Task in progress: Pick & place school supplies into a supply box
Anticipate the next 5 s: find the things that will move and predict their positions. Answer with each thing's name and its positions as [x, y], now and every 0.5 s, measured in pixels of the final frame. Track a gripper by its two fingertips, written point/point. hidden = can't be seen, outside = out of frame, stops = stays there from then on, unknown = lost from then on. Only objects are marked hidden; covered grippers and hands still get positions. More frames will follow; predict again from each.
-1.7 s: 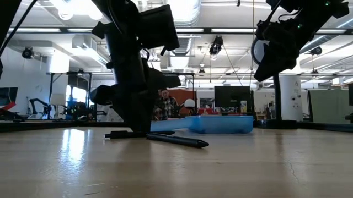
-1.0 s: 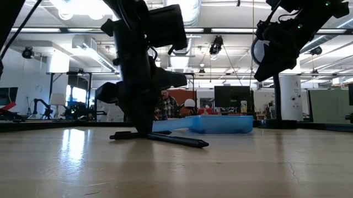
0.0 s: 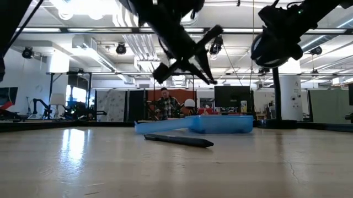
black pen: [212, 83] [207, 99] [201, 115] hidden hidden hidden hidden hidden hidden hidden hidden
robot's left gripper: [211, 81]/[211, 81] [205, 103]/[205, 103] [200, 114]/[201, 114] [198, 118]/[200, 117] [197, 123]/[200, 121] [192, 102]/[196, 100] [184, 64]/[186, 59] [179, 90]/[173, 87] [179, 115]/[169, 116] [174, 138]/[163, 141] [165, 145]/[162, 146]
robot's right gripper: [252, 60]/[257, 64] [254, 63]/[259, 67] [257, 66]/[262, 70] [258, 69]/[263, 72] [259, 71]/[264, 74] [260, 71]/[264, 74] [261, 74]/[264, 76] [266, 78]/[268, 80] [267, 79]/[270, 81] stops

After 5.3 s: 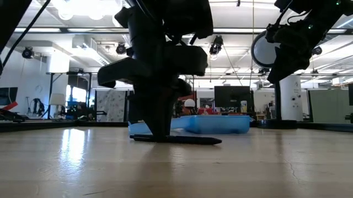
black pen: [176, 139] [192, 114] [196, 113] [199, 112] hidden hidden hidden hidden hidden hidden hidden
robot's left gripper: [163, 144]/[162, 144] [187, 113]/[188, 112] [223, 90]/[224, 89] [207, 105]/[208, 104] [202, 111]/[203, 110] [201, 111]/[205, 108] [201, 60]/[206, 56] [186, 36]/[191, 32] [177, 22]/[182, 16] outside outside
robot's right gripper: [269, 81]/[271, 83] [266, 66]/[271, 70] [268, 63]/[274, 66] [269, 59]/[274, 63] [269, 60]/[275, 63] [269, 60]/[275, 64] [272, 55]/[275, 59] [291, 32]/[289, 38] [287, 29]/[286, 37] [274, 31]/[274, 39] [284, 1]/[276, 11]

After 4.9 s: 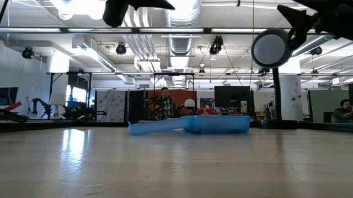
robot's left gripper: [174, 5]/outside outside [136, 9]/[134, 1] [116, 28]/[114, 22] [100, 51]/[98, 46] [91, 57]/[89, 51] stops
robot's right gripper: outside/[276, 9] [275, 35]/[270, 43] [276, 45]/[270, 53] [276, 45]/[271, 53] [276, 45]/[271, 53] [275, 45]/[271, 52] [276, 46]/[271, 53] [276, 51]/[271, 58] stops

